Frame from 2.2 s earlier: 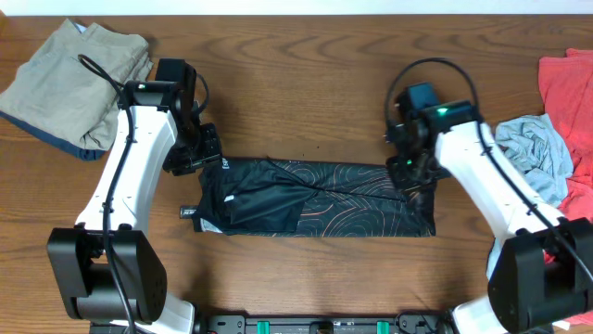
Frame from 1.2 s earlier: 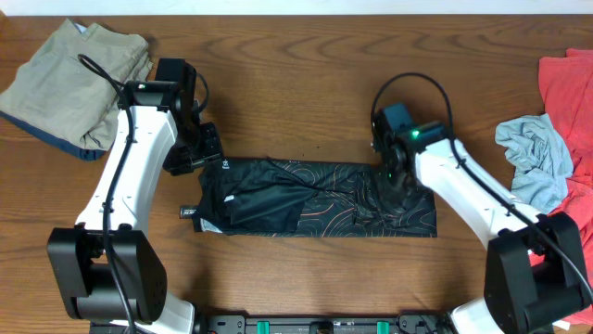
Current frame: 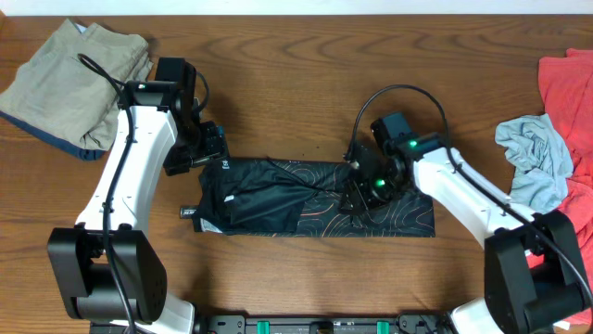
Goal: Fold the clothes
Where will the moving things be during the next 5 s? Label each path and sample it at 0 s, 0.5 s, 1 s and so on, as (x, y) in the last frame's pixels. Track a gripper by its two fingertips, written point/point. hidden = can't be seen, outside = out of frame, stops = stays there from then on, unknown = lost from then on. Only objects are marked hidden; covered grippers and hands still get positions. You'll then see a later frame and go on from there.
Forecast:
black patterned jersey: (315, 198) (315, 198) (316, 198) (306, 197) (285, 197) (274, 197) (266, 197) (267, 196) (268, 196) (271, 197) (274, 198)
robot's left gripper: (190, 168)/(223, 158) (189, 181)/(225, 174) (198, 196)/(229, 190) (224, 194)/(225, 193) (151, 169)/(152, 168) (214, 149)/(215, 149) (289, 178)/(290, 178) (288, 180)/(308, 183) (185, 142)/(211, 130) (189, 160)/(219, 149) (208, 167)/(238, 157)
robot's right gripper: (342, 208)/(360, 202) (383, 177)/(412, 174) (415, 182)/(447, 184) (424, 180)/(456, 184) (440, 179)/(472, 185) (447, 180)/(480, 187) (447, 181)/(480, 188) (445, 181)/(480, 188) (359, 172)/(385, 161) (307, 192)/(317, 186) (337, 209)/(339, 208)

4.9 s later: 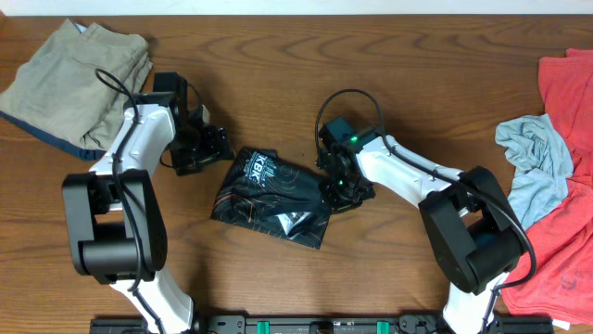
black patterned jersey: (274, 198) (275, 198) (280, 200) (235, 148) (132, 102) (93, 91) (93, 97) stops
robot's left gripper: (204, 168)/(234, 158) (221, 165)/(254, 158) (247, 174)/(252, 173) (209, 112)/(210, 112) (52, 58)/(53, 57) (31, 122)/(35, 118) (13, 101)/(17, 98) (16, 88)/(21, 82) (115, 95)/(134, 88) (120, 97)/(144, 93) (115, 99)/(137, 96)
robot's right gripper: (334, 210)/(336, 210) (339, 207)/(342, 206) (353, 210)/(357, 209) (394, 179)/(399, 179) (406, 168)/(411, 169) (407, 169)/(414, 169) (407, 171)/(415, 172) (406, 170)/(416, 171) stops

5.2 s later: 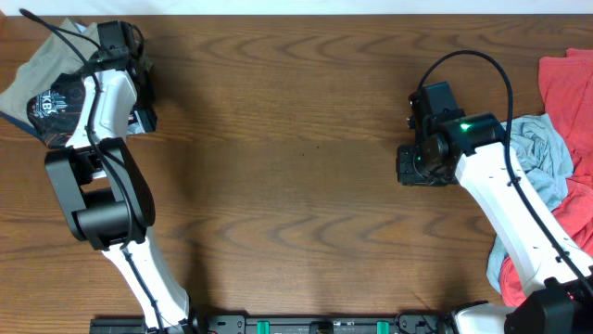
robot's left gripper: (123, 96)/(124, 96) (97, 54)/(98, 54) (71, 59)/(97, 42) (57, 56)/(101, 35) (160, 119)/(209, 117) (187, 156)/(237, 154) (167, 179)/(223, 173) (144, 211)/(202, 205) stops
robot's right gripper: (405, 175)/(419, 175) (405, 175)/(419, 176) (405, 175)/(420, 176) (402, 173)/(423, 175) (416, 158)/(453, 170) (416, 187)/(461, 198) (429, 177)/(478, 184) (441, 190)/(493, 197) (441, 190)/(493, 198) (441, 190)/(493, 198) (446, 191)/(499, 198)

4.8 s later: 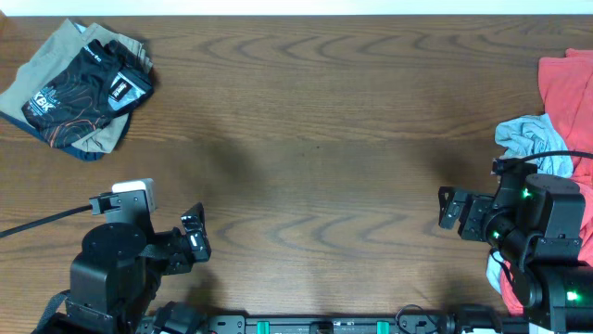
robot's left gripper: (144, 213)/(202, 207) (144, 213)/(202, 207) (144, 213)/(202, 207) (144, 213)/(202, 208) (144, 213)/(202, 208) (141, 215)/(199, 208) (118, 258)/(174, 241) (131, 228)/(179, 211) (143, 185)/(190, 175) (162, 190)/(208, 185) (163, 190)/(209, 185)
robot's right gripper: (441, 190)/(493, 198) (449, 191)/(505, 191) (437, 183)/(492, 179) (429, 188)/(482, 183) stops

